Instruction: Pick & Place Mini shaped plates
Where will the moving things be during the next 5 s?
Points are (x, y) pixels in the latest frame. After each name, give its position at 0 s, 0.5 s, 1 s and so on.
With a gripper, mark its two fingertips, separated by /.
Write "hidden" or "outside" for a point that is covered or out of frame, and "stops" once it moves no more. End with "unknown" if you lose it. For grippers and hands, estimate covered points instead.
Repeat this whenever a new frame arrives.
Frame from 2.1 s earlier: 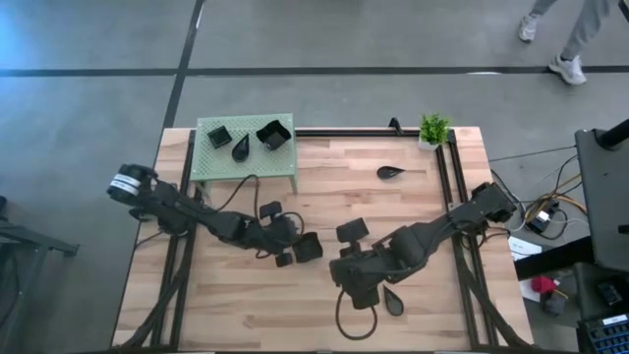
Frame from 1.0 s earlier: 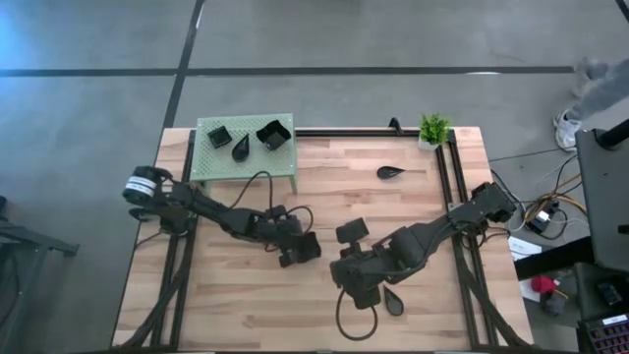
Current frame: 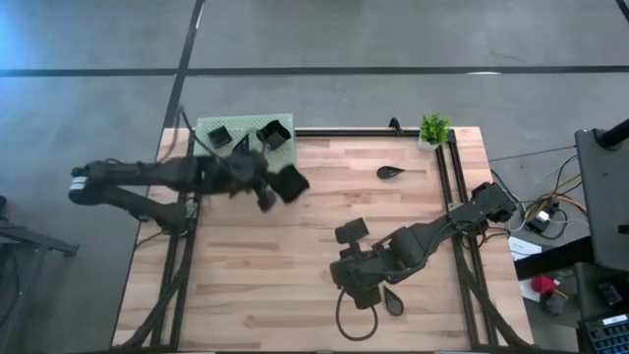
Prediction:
large black square dish: (289, 184) (274, 135) stops
robot's left gripper: (279, 175)/(279, 175) (262, 130)/(262, 130) (261, 129)/(261, 129) (260, 123)/(263, 126) (262, 118)/(265, 123) (265, 179)/(265, 185) (269, 218)/(269, 224) stops
robot's right gripper: (338, 269)/(337, 265) (337, 269)/(337, 266) (337, 269)/(337, 266) (337, 269)/(337, 266) (339, 263)/(338, 260) (349, 248)/(349, 245) (367, 230)/(369, 228) (365, 227)/(367, 225) (363, 225)/(365, 224) (360, 229)/(362, 228) (360, 231)/(362, 229)

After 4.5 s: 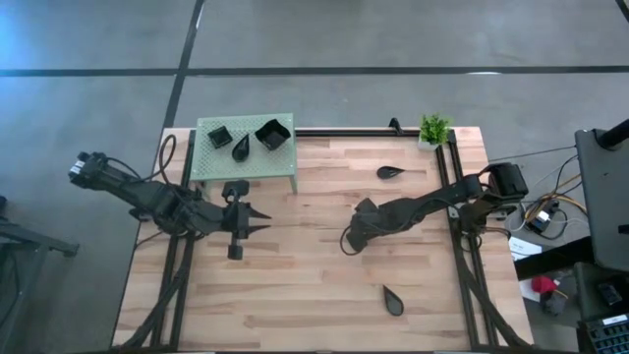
small black square dish: (358, 232) (355, 231) (353, 230) (351, 229) (349, 228) (346, 231) (345, 233) stops
robot's right gripper: (360, 229)/(362, 228) (360, 231)/(362, 229) (359, 231)/(361, 229) (359, 229)/(361, 228) (359, 231)/(361, 231) (355, 231)/(357, 230) (350, 232)/(353, 231) (350, 232)/(352, 231) (347, 233)/(348, 233) stops

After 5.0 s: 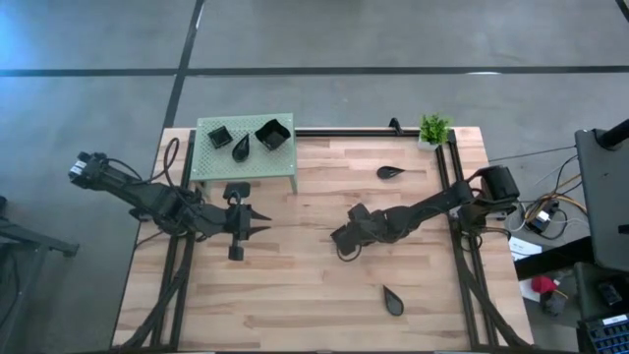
small black square dish: (342, 236) (330, 232) (318, 228) (304, 226) (304, 224) (304, 223) (301, 222) (300, 220) (299, 219) (288, 213) (253, 182)
robot's left gripper: (270, 219)/(270, 226) (271, 219)/(270, 226) (270, 221)/(270, 228) (277, 228)/(276, 234) (290, 220)/(291, 226) (294, 210)/(296, 216) (295, 211)/(298, 216) (296, 210)/(296, 210) (295, 210)/(295, 210) (286, 207)/(286, 207) (247, 172)/(247, 172)
robot's right gripper: (345, 234)/(349, 232) (344, 233)/(345, 233) (327, 223)/(328, 223) (308, 218)/(308, 218) (309, 215)/(309, 215) (308, 215)/(308, 215) (305, 214)/(305, 214) (305, 214)/(305, 214) (305, 213)/(306, 212) (304, 217)/(308, 208) (308, 214)/(312, 205)

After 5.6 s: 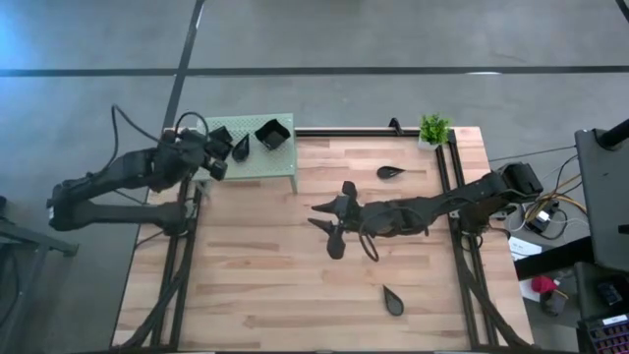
robot's left gripper: (213, 143)/(213, 143) (208, 138)/(208, 138) (211, 131)/(211, 131) (216, 129)/(216, 129) (216, 128)/(216, 128) (216, 128)/(216, 128) (215, 127)/(217, 129) (215, 126)/(217, 128) (211, 123)/(214, 125) (221, 152)/(222, 152) (249, 197)/(249, 197)
robot's right gripper: (308, 218)/(312, 209) (318, 236)/(319, 227) (319, 236)/(320, 227) (319, 236)/(320, 228) (319, 236)/(320, 228) (319, 235)/(319, 229) (319, 235)/(319, 228) (319, 235)/(319, 229) (320, 235)/(320, 230) (327, 239)/(327, 237) (358, 269)/(358, 269)

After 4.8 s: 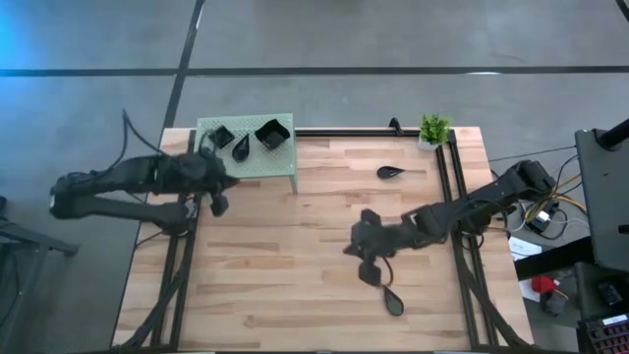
black teardrop dish: (393, 301) (393, 301) (393, 301) (393, 301) (393, 301) (391, 300) (374, 283) (347, 256) (329, 230) (325, 225) (325, 225)
robot's left gripper: (238, 180)/(238, 180) (261, 222)/(261, 222) (273, 250)/(273, 250) (278, 253)/(278, 253) (278, 252)/(278, 252) (278, 252)/(278, 252) (278, 253)/(278, 253) (278, 251)/(278, 255) (294, 231)/(296, 238) (312, 226)/(314, 232) (319, 228)/(321, 234)
robot's right gripper: (343, 253)/(343, 253) (378, 285)/(378, 285) (396, 294)/(396, 294) (394, 292)/(395, 286) (391, 297)/(392, 290) (390, 300)/(391, 295) (383, 294)/(383, 294) (348, 251)/(348, 251) (330, 221)/(330, 221) stops

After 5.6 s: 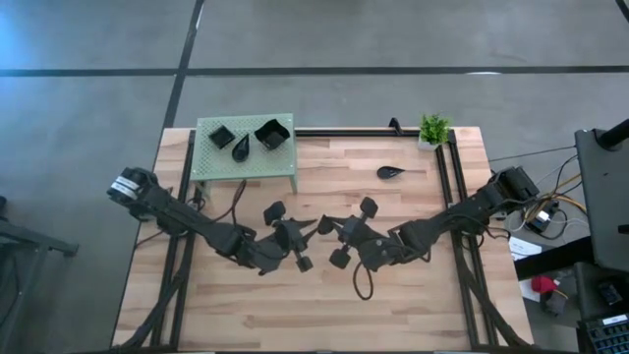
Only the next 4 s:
black teardrop dish: (325, 225) (325, 224) (325, 224) (324, 223) (315, 218) (294, 206) (274, 193) (245, 171) (238, 156)
robot's left gripper: (317, 220)/(320, 225) (319, 220)/(322, 225) (319, 216)/(322, 221) (321, 216)/(321, 217) (321, 217)/(321, 217) (320, 216)/(320, 216) (283, 196)/(283, 196) (238, 169)/(238, 169) (237, 152)/(237, 152)

